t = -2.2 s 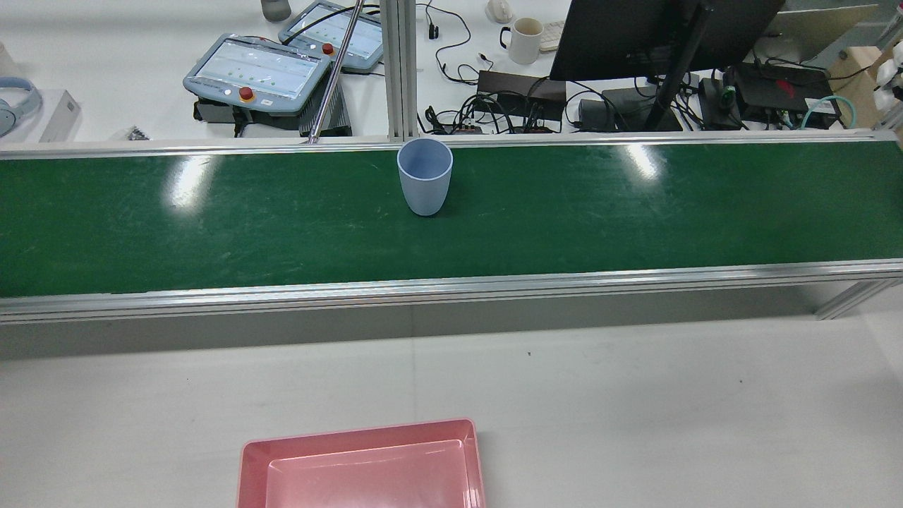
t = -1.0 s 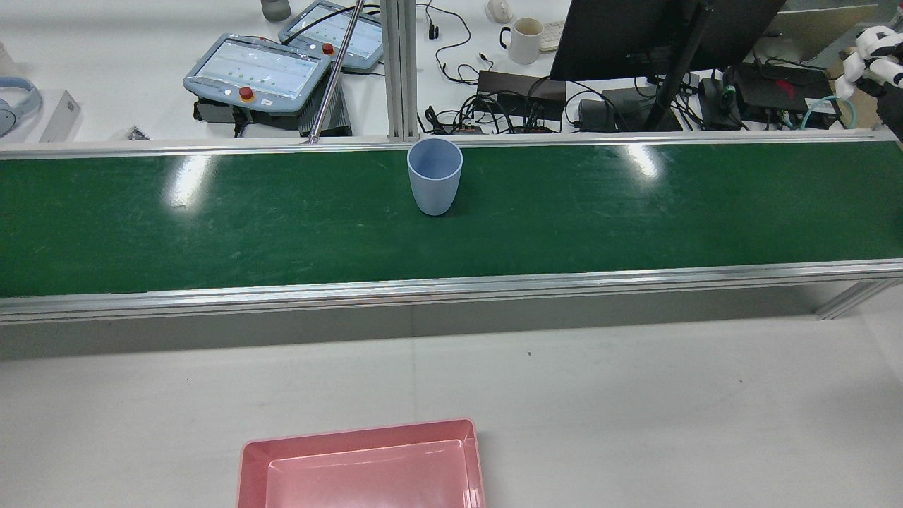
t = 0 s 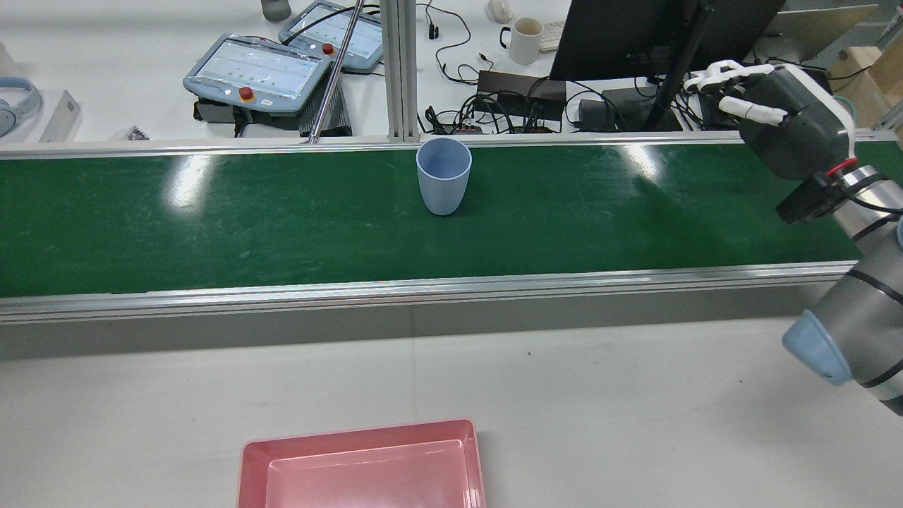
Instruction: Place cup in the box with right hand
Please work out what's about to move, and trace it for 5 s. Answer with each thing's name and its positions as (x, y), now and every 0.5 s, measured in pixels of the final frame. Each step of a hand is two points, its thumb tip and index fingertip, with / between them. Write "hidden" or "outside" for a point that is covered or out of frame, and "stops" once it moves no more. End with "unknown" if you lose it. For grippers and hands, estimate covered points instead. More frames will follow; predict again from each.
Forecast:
light blue plastic cup: (444, 174) (448, 174) (453, 174) (456, 174) (460, 174) (465, 174) (469, 174) (473, 174) (478, 174) (481, 174) (485, 173)
right robot hand: (721, 103)/(684, 87) (616, 139)/(598, 109) (568, 147)/(554, 110) (556, 165)/(539, 116) (543, 165)/(527, 112) (551, 169)/(535, 114) (541, 170)/(527, 115) (531, 181)/(515, 120) (523, 192)/(506, 132) stops

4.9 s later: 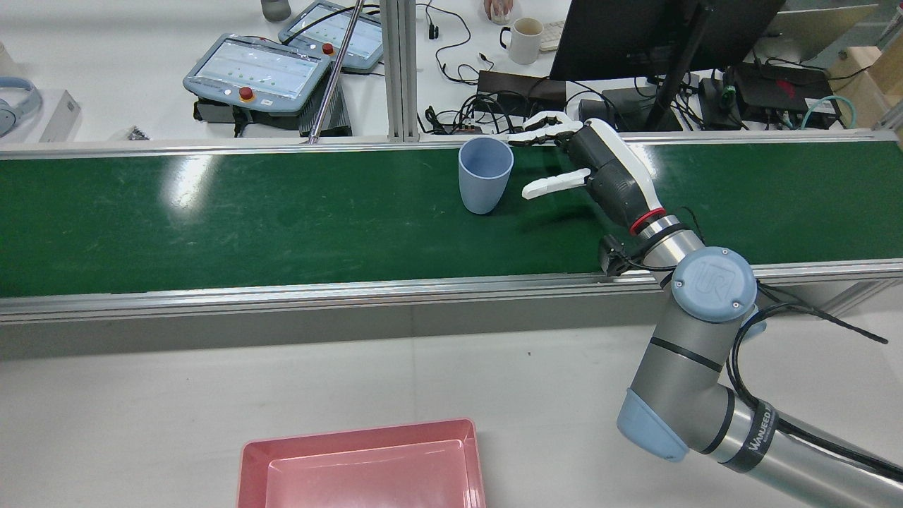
light blue plastic cup: (484, 174) (488, 173) (492, 172) (497, 172) (500, 172) (504, 172) (508, 172) (513, 172) (516, 172) stops
right robot hand: (523, 193)/(506, 138) (528, 192)/(512, 136) (530, 190)/(513, 136) (526, 190)/(509, 136) (521, 190)/(506, 135) (520, 194)/(508, 137) (519, 198)/(511, 139) (516, 200)/(512, 141) (516, 202)/(514, 142) (517, 204)/(516, 143) (518, 211)/(521, 144)
human hand on the left: (512, 4)/(504, 13) (512, 4)/(504, 13) (512, 4)/(504, 13) (484, 6)/(471, 16) (448, 24)/(429, 28) (442, 34)/(425, 35) stops

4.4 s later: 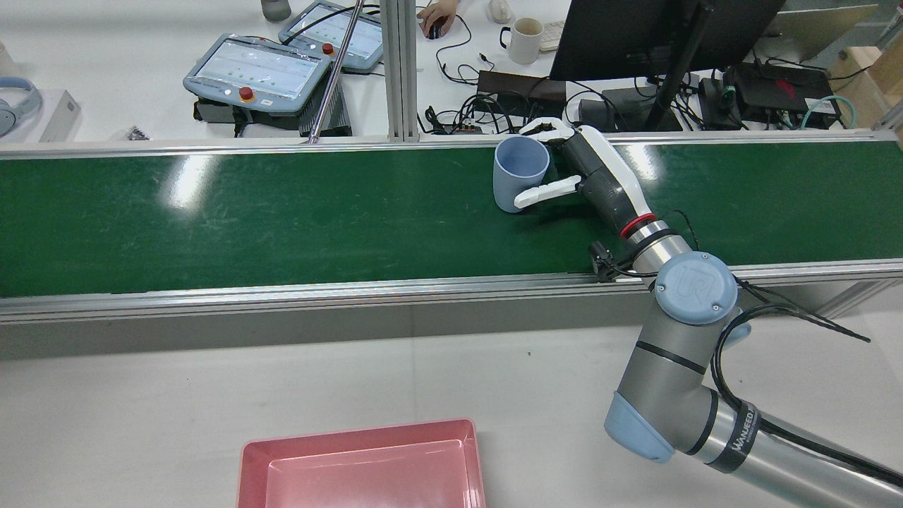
light blue plastic cup: (519, 172) (522, 173) (525, 173) (533, 171) (542, 163) (523, 165) (468, 246) (424, 325) (414, 400) (397, 468) (384, 476)
right robot hand: (516, 203)/(515, 143) (518, 210)/(520, 144) (519, 216)/(525, 145) (526, 220)/(528, 144) (533, 217)/(526, 138) (512, 223)/(502, 138) (459, 300)/(437, 218) (425, 371)/(385, 295) (438, 429)/(373, 368) (426, 494)/(357, 439) (415, 504)/(351, 446)

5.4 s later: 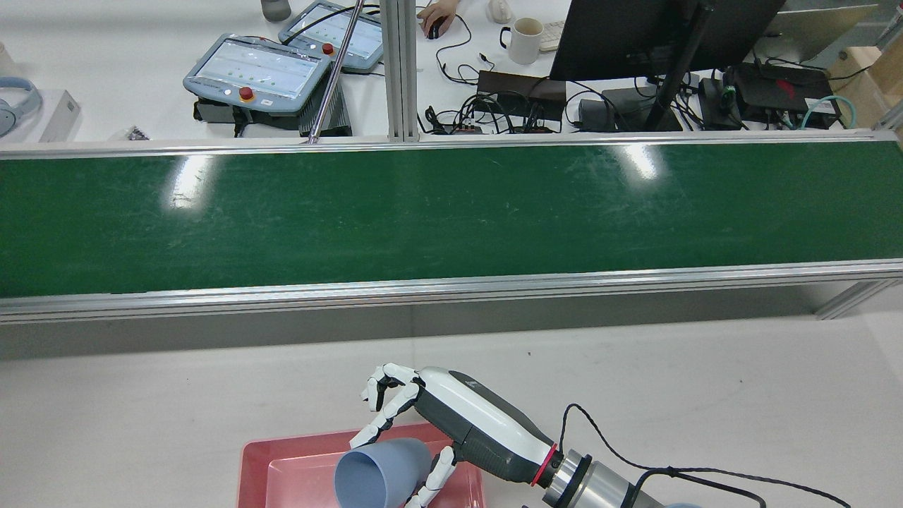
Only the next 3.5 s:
light blue plastic cup: (381, 476) (377, 483) (350, 494) (303, 506) (319, 505) stops
right robot hand: (408, 507)/(351, 445) (403, 507)/(364, 450) (400, 494)/(376, 445) (411, 432)/(398, 400) (485, 272)/(476, 263) (606, 155)/(600, 147) (747, 97)/(739, 97) (821, 90)/(810, 103)

